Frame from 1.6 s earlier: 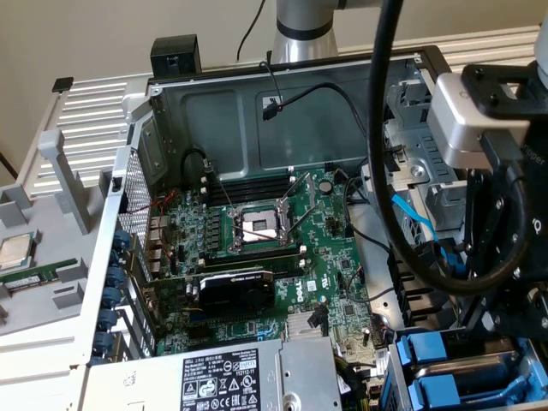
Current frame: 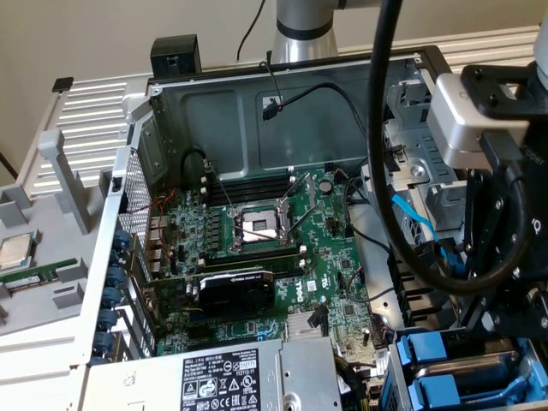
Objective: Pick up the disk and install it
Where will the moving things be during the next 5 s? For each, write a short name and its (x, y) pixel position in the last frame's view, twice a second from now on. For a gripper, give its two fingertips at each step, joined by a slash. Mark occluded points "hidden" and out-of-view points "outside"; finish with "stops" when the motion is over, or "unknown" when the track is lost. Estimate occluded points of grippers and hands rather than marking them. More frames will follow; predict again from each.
black robot gripper: (461, 313)/(472, 344) (463, 313)/(474, 344) (464, 312)/(477, 344) (466, 312)/(479, 344) (469, 308)/(483, 340) (475, 296)/(490, 329) (483, 283)/(498, 316) (489, 273)/(505, 306) (494, 261)/(510, 295) (497, 249)/(514, 283) (499, 239)/(516, 272)

